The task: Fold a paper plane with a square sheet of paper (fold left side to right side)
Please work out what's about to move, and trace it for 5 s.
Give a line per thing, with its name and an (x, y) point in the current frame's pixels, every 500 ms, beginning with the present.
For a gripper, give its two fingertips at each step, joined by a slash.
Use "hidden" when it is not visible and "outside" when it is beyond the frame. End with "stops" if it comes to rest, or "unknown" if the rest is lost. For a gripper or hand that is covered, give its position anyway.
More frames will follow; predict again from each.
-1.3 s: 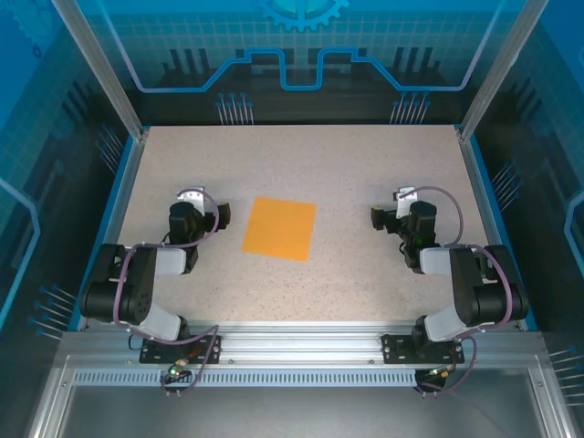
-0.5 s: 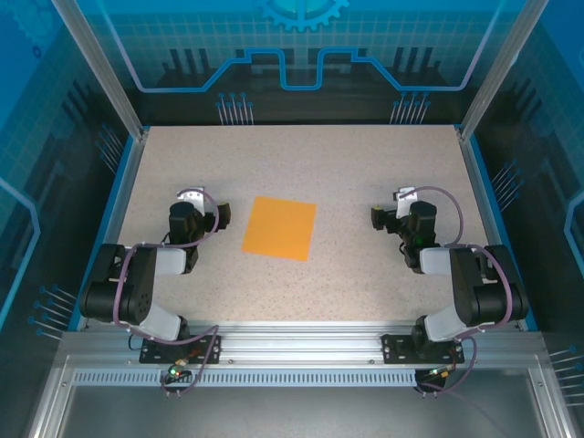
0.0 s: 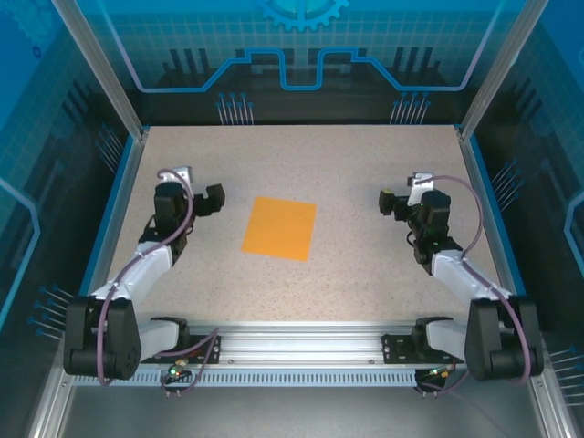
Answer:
orange square paper sheet: (279, 228) (281, 228) (282, 229) (284, 229) (287, 231) (290, 232) (292, 233) (290, 232) (288, 228) (308, 198) (307, 201)
robot's left gripper: (186, 192)/(216, 187) (247, 222)/(271, 221) (271, 236)/(288, 237) (284, 245)/(300, 246) (288, 241)/(305, 241) (268, 247)/(284, 245) (266, 251)/(280, 249) (267, 250)/(280, 248) (254, 236)/(272, 232) (255, 204)/(270, 201) (272, 204)/(278, 206)
robot's right gripper: (387, 191)/(419, 190) (345, 221)/(377, 217) (338, 235)/(370, 229) (337, 236)/(370, 230) (323, 228)/(354, 223) (296, 212)/(324, 206) (295, 220)/(324, 215) (290, 231)/(310, 227) (293, 227)/(299, 226) (309, 203)/(312, 201) (308, 208)/(309, 205)

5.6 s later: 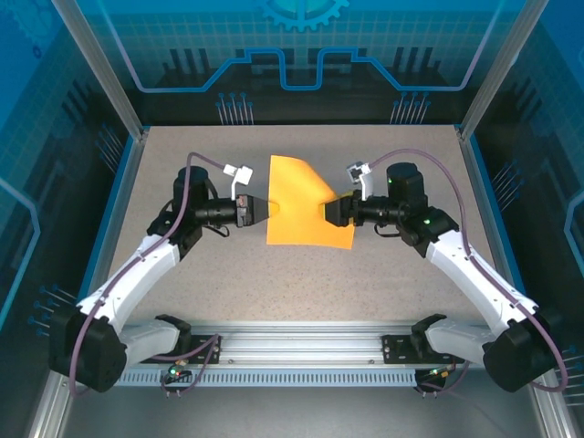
orange square paper sheet: (307, 204) (301, 221) (296, 237) (295, 244) (299, 244) (302, 244) (303, 244) (303, 244) (305, 243) stops
robot's left gripper: (278, 208)/(278, 208) (274, 242)/(275, 242) (268, 250)/(268, 250) (268, 244)/(271, 243) (282, 246)/(294, 242) (286, 248)/(295, 245) (289, 246)/(292, 245) (289, 246)/(292, 245) (278, 246)/(291, 243) (283, 247)/(299, 243) (289, 248)/(302, 245)
robot's right gripper: (321, 208)/(331, 203) (329, 229)/(349, 227) (322, 244)/(327, 244) (315, 245)/(318, 245) (314, 246)/(317, 246) (307, 234)/(317, 235) (297, 238)/(304, 240) (295, 237)/(298, 238) (305, 238)/(305, 238) (315, 242)/(316, 242) (316, 242)/(318, 242)

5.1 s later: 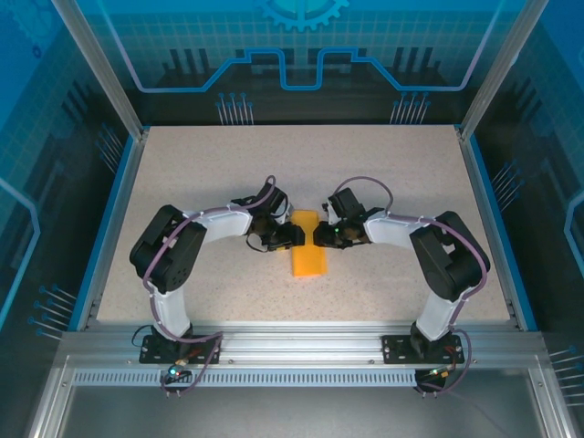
robot's right gripper: (316, 241)/(320, 241) (334, 237)/(347, 238) (340, 237)/(355, 239) (340, 238)/(356, 240) (338, 239)/(353, 242) (323, 245)/(327, 246) (322, 242)/(326, 242) (325, 241)/(329, 242) stops

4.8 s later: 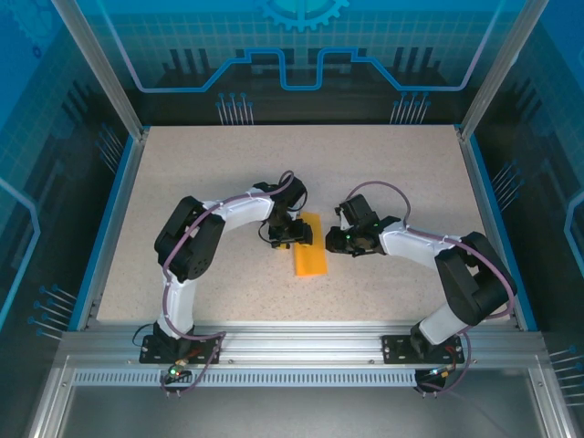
robot's left gripper: (288, 249)/(306, 247) (288, 249)/(307, 247) (288, 249)/(307, 247) (288, 249)/(307, 247) (289, 248)/(309, 246) (300, 240)/(311, 239) (305, 250)/(309, 250) (301, 254)/(303, 254) (288, 251)/(290, 250) (295, 246)/(297, 245) (297, 256)/(301, 255)
robot's right gripper: (329, 245)/(332, 245) (327, 245)/(330, 245) (323, 247)/(325, 247) (318, 248)/(319, 248) stops

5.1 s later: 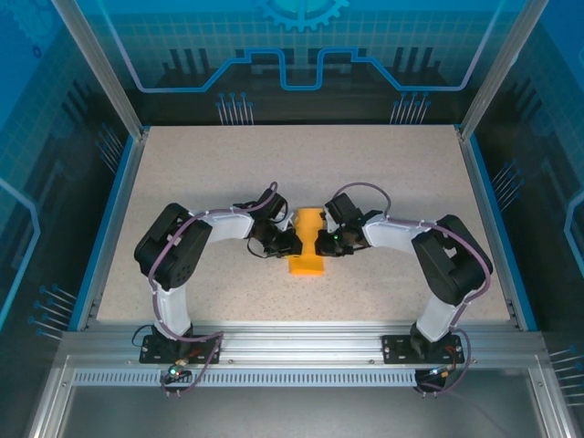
robot's left gripper: (297, 256)/(301, 255) (297, 256)/(301, 255) (297, 256)/(301, 256) (297, 256)/(301, 256) (294, 263)/(297, 263) (287, 277)/(290, 277) (300, 248)/(304, 247) (299, 254)/(303, 253) stops
robot's right gripper: (318, 252)/(319, 252) (307, 235)/(308, 235) (308, 229)/(309, 229) (310, 231)/(311, 231) (310, 231)/(311, 231) (310, 231)/(311, 231) (310, 231)/(311, 231) (309, 231)/(310, 231) (312, 223)/(316, 223) (315, 259)/(317, 259) (318, 263)/(320, 263)

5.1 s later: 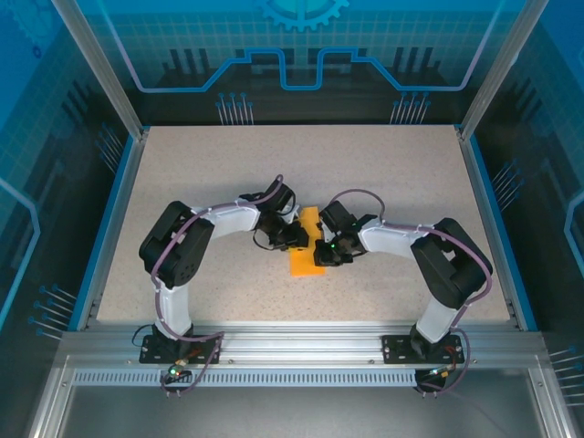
robot's left gripper: (301, 249)/(306, 248) (302, 243)/(304, 243) (300, 241)/(302, 241) (295, 233)/(297, 232) (293, 218)/(297, 217) (290, 214)/(294, 212) (290, 239)/(294, 238) (295, 248)/(298, 247) (294, 243)/(297, 242) (296, 224)/(300, 223) (296, 216)/(301, 215)

